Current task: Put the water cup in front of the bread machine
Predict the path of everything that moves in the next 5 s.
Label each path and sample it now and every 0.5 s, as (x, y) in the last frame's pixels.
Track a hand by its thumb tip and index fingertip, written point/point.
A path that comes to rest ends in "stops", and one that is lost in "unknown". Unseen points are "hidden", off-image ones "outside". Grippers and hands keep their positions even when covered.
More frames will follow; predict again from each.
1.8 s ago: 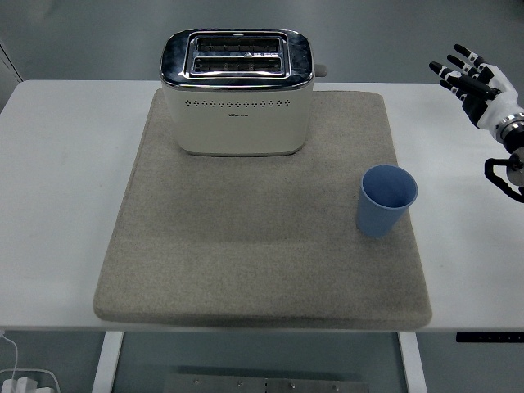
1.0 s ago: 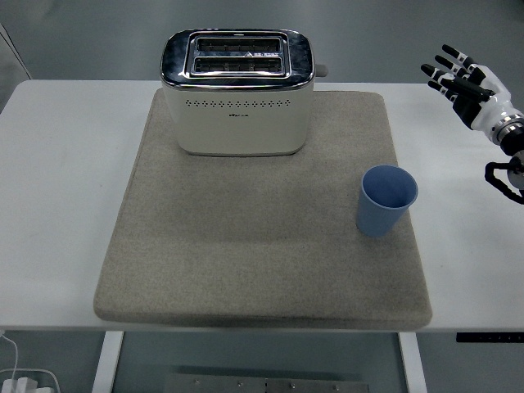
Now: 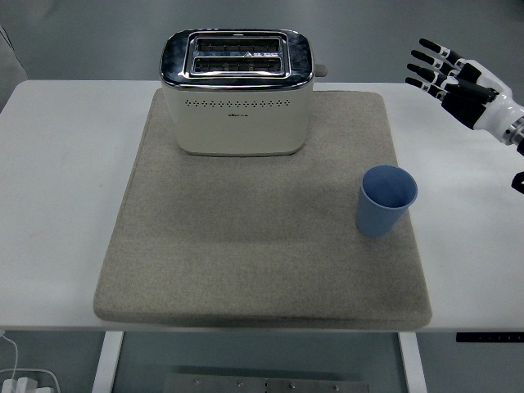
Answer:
black and white robot hand: (445, 87)/(421, 41) (492, 102)/(467, 50) (515, 133)/(490, 85) (486, 166)/(481, 124) outside outside outside (513, 154)/(505, 95) (484, 188)/(470, 130) (433, 216)/(416, 159) (400, 219)/(383, 163)

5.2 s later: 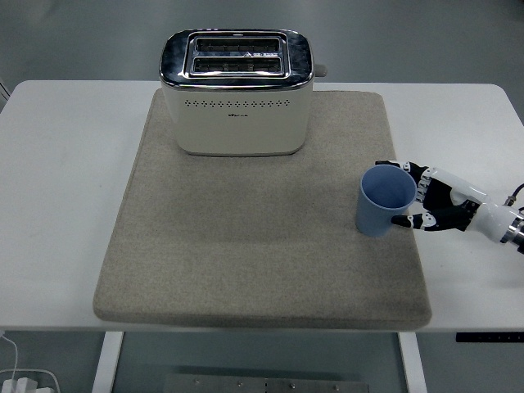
blue plastic cup: (386, 200) (379, 198) (362, 179) (323, 159) (265, 168) (224, 166) (226, 177) (226, 178) (228, 185) stops
black and white robot hand: (392, 219)/(376, 163) (379, 215)/(364, 160) (360, 194)/(344, 139) (320, 172)/(306, 118) (257, 178)/(249, 128) (213, 175)/(209, 125) (215, 185)/(213, 137) (215, 184)/(213, 134) (217, 180)/(217, 125) (239, 165)/(235, 105) (324, 170)/(312, 111)

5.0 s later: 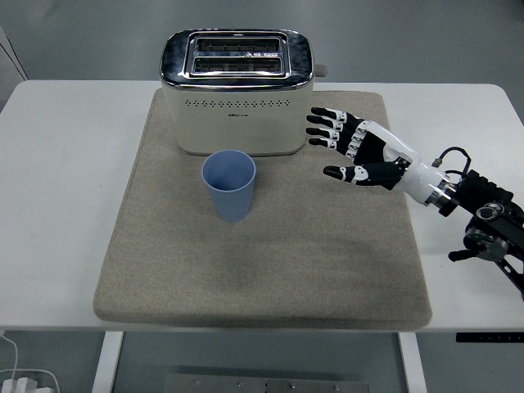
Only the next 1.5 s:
black and white robot hand: (324, 170)/(312, 111) (361, 127)/(363, 77) (365, 97)/(369, 62) (380, 77)/(368, 48)

